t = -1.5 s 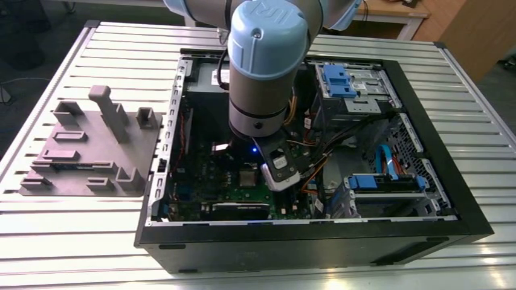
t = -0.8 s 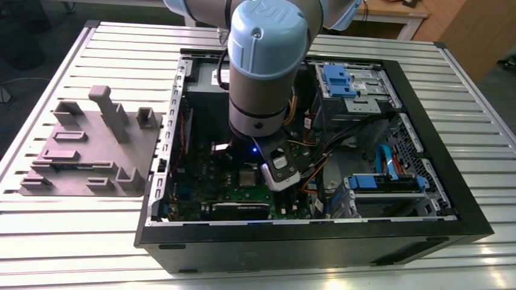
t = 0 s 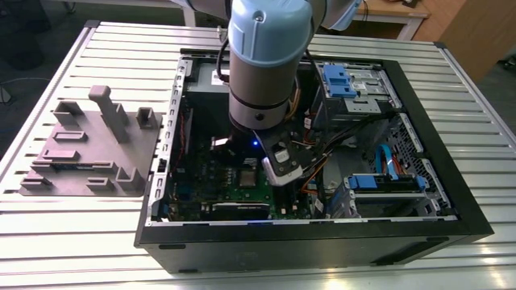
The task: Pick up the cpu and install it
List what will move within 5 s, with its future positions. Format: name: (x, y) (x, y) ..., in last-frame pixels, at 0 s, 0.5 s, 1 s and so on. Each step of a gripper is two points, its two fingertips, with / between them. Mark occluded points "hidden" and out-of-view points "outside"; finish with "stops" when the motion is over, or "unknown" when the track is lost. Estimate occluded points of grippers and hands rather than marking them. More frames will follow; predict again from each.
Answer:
gripper: (262, 176)/(242, 176) (257, 176)/(247, 176) (252, 176)/(252, 176) (252, 176)/(252, 176) (252, 175)/(252, 175) (252, 175)/(252, 175) (252, 173)/(252, 173) (253, 170)/(252, 170) (253, 167)/(253, 167) stops

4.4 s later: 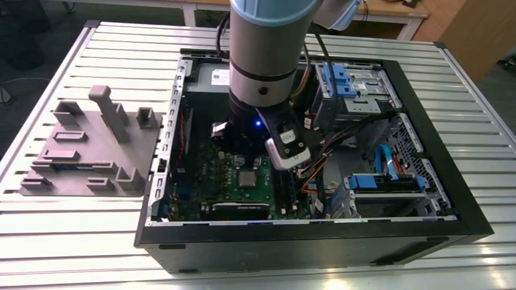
gripper: (253, 165)/(253, 165) (253, 165)/(253, 165) (253, 165)/(253, 165) (255, 165)/(255, 165) (255, 165)/(255, 165) (259, 165)/(259, 165) (268, 161)/(268, 161) (270, 158)/(270, 158) (270, 159)/(269, 159) (269, 159)/(269, 159) (270, 153)/(270, 153)

